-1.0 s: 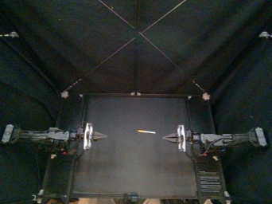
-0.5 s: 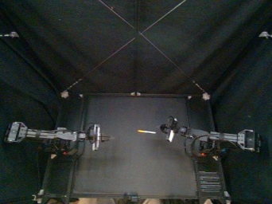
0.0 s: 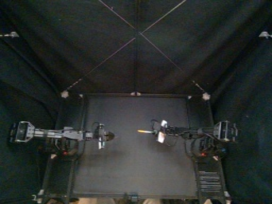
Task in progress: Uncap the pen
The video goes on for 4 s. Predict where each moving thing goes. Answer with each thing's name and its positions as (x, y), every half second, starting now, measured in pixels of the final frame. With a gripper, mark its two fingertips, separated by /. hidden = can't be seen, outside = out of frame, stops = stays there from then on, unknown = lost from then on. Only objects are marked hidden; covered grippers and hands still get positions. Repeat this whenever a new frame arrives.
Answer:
white pen body: (148, 132) (148, 132) (147, 132) (144, 133) (139, 134) (136, 135) stops
orange pen cap: (141, 131) (141, 131) (140, 131) (137, 131) (131, 132) (128, 134) (127, 134) (127, 134) (122, 134)
robot's left gripper: (116, 135)/(116, 139) (117, 132)/(116, 142) (117, 132)/(117, 142) (117, 129)/(117, 139) (123, 129)/(123, 138) (126, 130)/(127, 139) (128, 130)/(128, 139) (128, 132)/(128, 137) (124, 132)/(124, 137)
robot's right gripper: (154, 139)/(156, 132) (154, 140)/(156, 133) (156, 139)/(157, 136) (149, 139)/(149, 135) (145, 141)/(145, 137) stops

